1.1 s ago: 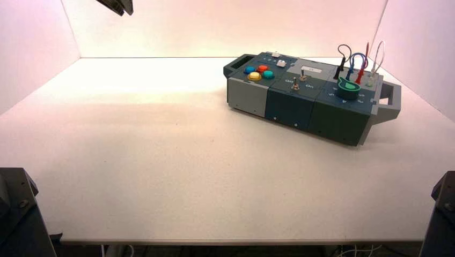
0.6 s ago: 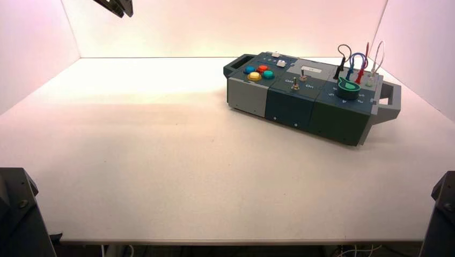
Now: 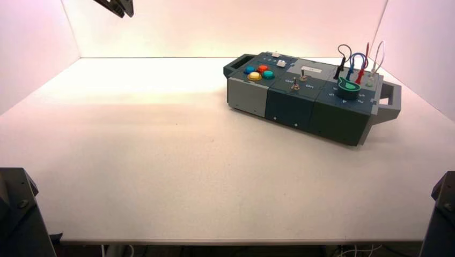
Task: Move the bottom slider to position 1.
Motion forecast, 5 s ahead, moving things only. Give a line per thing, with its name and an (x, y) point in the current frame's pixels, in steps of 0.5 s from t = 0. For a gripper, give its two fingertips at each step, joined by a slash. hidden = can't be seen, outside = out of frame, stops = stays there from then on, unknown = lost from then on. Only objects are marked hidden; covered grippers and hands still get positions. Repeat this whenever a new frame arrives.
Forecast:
white slider knob: (281, 63) (281, 63) (281, 63) (281, 63) (281, 63) (281, 63) (281, 63) (277, 62) (268, 61) (259, 59) (259, 59)
robot's left gripper: (114, 16)/(134, 16) (123, 16)/(143, 17) (150, 13)/(170, 15) (156, 12)/(176, 13) (152, 1)/(172, 3) stops
robot's right gripper: outside outside outside outside (316, 21)/(316, 21) (300, 49)/(300, 49) (293, 56)/(293, 56) (289, 59)/(289, 59) (281, 57)/(281, 57) (268, 57)/(268, 57) (271, 55)/(271, 55)

